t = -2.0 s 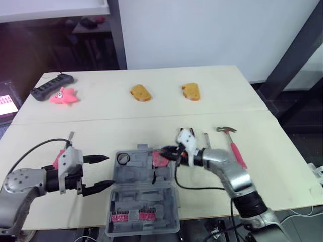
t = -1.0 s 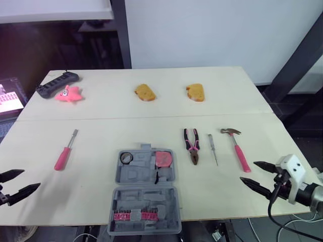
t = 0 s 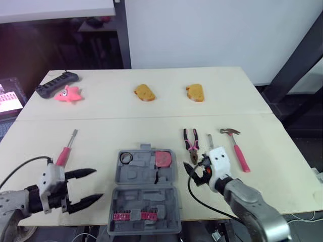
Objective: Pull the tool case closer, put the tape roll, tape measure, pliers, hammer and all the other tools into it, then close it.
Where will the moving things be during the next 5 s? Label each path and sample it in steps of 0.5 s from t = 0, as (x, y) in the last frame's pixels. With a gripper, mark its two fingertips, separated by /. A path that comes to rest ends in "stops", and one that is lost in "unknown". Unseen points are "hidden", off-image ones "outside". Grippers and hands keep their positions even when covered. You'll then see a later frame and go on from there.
pink and black pliers: (192, 145) (192, 145) (192, 144) (195, 143) (192, 143) (195, 141) (169, 156) (142, 170) (140, 174) (131, 174) (131, 175)
grey tool case: (145, 192) (145, 192) (145, 192) (145, 192) (144, 193) (143, 193) (143, 193) (143, 194) (142, 194) (137, 194) (136, 194)
black tape roll: (126, 158) (125, 158) (125, 158) (125, 158) (124, 158) (124, 159) (124, 159) (124, 159) (122, 159) (118, 159) (117, 159)
left gripper: (96, 170)/(103, 194) (112, 170)/(114, 198) (112, 170)/(114, 198) (112, 170)/(114, 198) (111, 168)/(115, 195) (112, 167)/(115, 193) (103, 173)/(108, 198) (95, 180)/(100, 204) (94, 186)/(99, 213) (95, 183)/(100, 210) (95, 180)/(101, 207)
right gripper: (183, 162)/(203, 154) (187, 157)/(200, 153) (193, 153)/(198, 152) (195, 152)/(199, 151) (192, 152)/(199, 150) (196, 150)/(199, 149) (176, 161)/(177, 159) (155, 172)/(155, 168) (151, 176)/(151, 172) (141, 176)/(141, 172) (139, 180)/(140, 170)

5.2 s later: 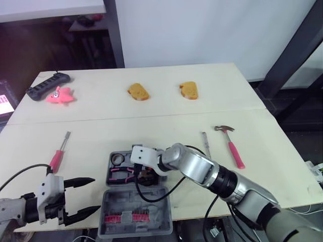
pink and black pliers: (131, 175) (131, 175) (131, 175) (133, 176) (133, 177) (132, 178) (131, 179) (131, 179) (131, 177) (131, 175) (135, 167)
grey tool case: (136, 194) (136, 194) (136, 194) (138, 195) (138, 196) (137, 196) (136, 197) (135, 197) (136, 196) (136, 193) (141, 183)
pink tape measure: hidden hidden (155, 158) (157, 160) (157, 161) (155, 161) (154, 162) (154, 163) (155, 161) (155, 160) (157, 152)
black tape roll: (117, 159) (117, 159) (117, 159) (119, 161) (120, 162) (119, 162) (118, 162) (117, 163) (118, 161) (118, 159) (122, 153)
left gripper: (95, 179)/(101, 206) (95, 179)/(101, 205) (95, 179)/(100, 206) (95, 178)/(100, 204) (94, 177)/(100, 202) (94, 176)/(100, 202) (94, 176)/(100, 201) (93, 180)/(97, 197) (92, 188)/(93, 191) (106, 190)/(107, 192) (116, 178)/(115, 180)
right gripper: (138, 181)/(140, 169) (134, 173)/(135, 170) (133, 176)/(133, 173) (133, 177)/(134, 174) (134, 178)/(134, 175) (133, 179)/(134, 176) (133, 180)/(133, 177) (148, 182)/(149, 179) (177, 184)/(178, 181) (169, 184)/(170, 182) (166, 175)/(167, 173)

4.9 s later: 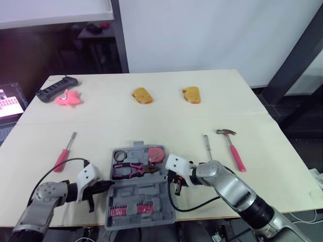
pink and black pliers: (134, 170) (140, 154) (141, 156) stops
grey tool case: (140, 187) (145, 168) (146, 170) (147, 171) (146, 173) stops
pink tape measure: (156, 155) (161, 141) (163, 143) stops
black tape roll: (120, 156) (128, 141) (129, 142) stops
left gripper: (114, 182)/(114, 184) (122, 164)/(121, 165) (123, 165)/(122, 166) (124, 166)/(123, 167) (123, 167)/(122, 169) (123, 168)/(122, 170) (82, 170)/(88, 174) (14, 172)/(32, 182) (0, 175)/(14, 187) (40, 170)/(52, 184) (85, 165)/(96, 182)
right gripper: (165, 178)/(166, 176) (168, 163)/(169, 161) (169, 165)/(170, 163) (171, 167)/(172, 165) (170, 169)/(171, 167) (170, 169)/(171, 167) (199, 173)/(205, 167) (247, 178)/(261, 166) (260, 181)/(275, 168) (234, 172)/(253, 162) (208, 160)/(228, 155)

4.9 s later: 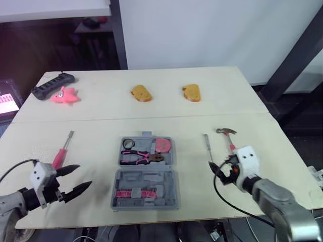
thin clear tester screwdriver: (208, 148) (208, 148) (208, 148) (208, 147) (156, 154) (138, 164) (137, 167) (136, 170) stops
left gripper: (80, 165)/(92, 181) (103, 164)/(112, 186) (102, 164)/(112, 185) (102, 163)/(111, 183) (92, 171)/(99, 193) (92, 175)/(98, 199) (93, 176)/(98, 200) (92, 175)/(98, 199) (91, 174)/(98, 197) stops
right gripper: (208, 162)/(229, 156) (204, 152)/(221, 150) (205, 150)/(213, 148) (207, 150)/(210, 149) (161, 156)/(162, 154) (141, 165)/(141, 163) (135, 169)/(135, 166) (134, 172)/(134, 169) (133, 178)/(133, 172) (131, 180)/(132, 165) (133, 168)/(133, 165)

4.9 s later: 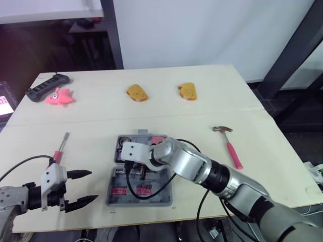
left gripper: (92, 172)/(98, 196) (92, 172)/(98, 196) (92, 172)/(98, 196) (92, 171)/(98, 194) (92, 171)/(98, 193) (92, 170)/(98, 193) (92, 170)/(98, 192) (92, 169)/(98, 191) (81, 166)/(89, 187) (28, 168)/(40, 183) (9, 175)/(14, 190)
right gripper: (133, 167)/(133, 164) (132, 172)/(132, 170) (132, 173)/(132, 171) (131, 166)/(131, 164) (134, 169)/(134, 166) (137, 171)/(137, 168) (137, 172)/(137, 170) (135, 168)/(136, 166) (157, 150)/(158, 147) (224, 161)/(231, 151) (249, 170)/(266, 158)

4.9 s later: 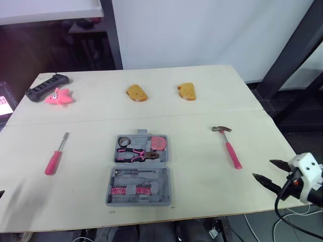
pink-handled hammer: (229, 145) (229, 145) (229, 145) (228, 146) (219, 153) (202, 169) (194, 175) (194, 175) (194, 175) (194, 175) (186, 174)
left gripper: (0, 176)/(5, 191) (45, 170)/(52, 188) (89, 163)/(98, 185) (101, 163)/(110, 186) (102, 161)/(111, 184) (105, 161)/(114, 184) (106, 163)/(114, 186) (105, 164)/(114, 187) (108, 169)/(115, 195) (112, 168)/(119, 195) (118, 164)/(127, 189)
right gripper: (252, 173)/(269, 160) (236, 158)/(254, 150) (220, 142)/(238, 139) (221, 140)/(228, 138) (214, 147)/(219, 145) (197, 162)/(202, 161) (186, 166)/(199, 164) (189, 171)/(199, 156) (204, 169)/(184, 150) (200, 162)/(181, 161) (188, 163)/(184, 163)

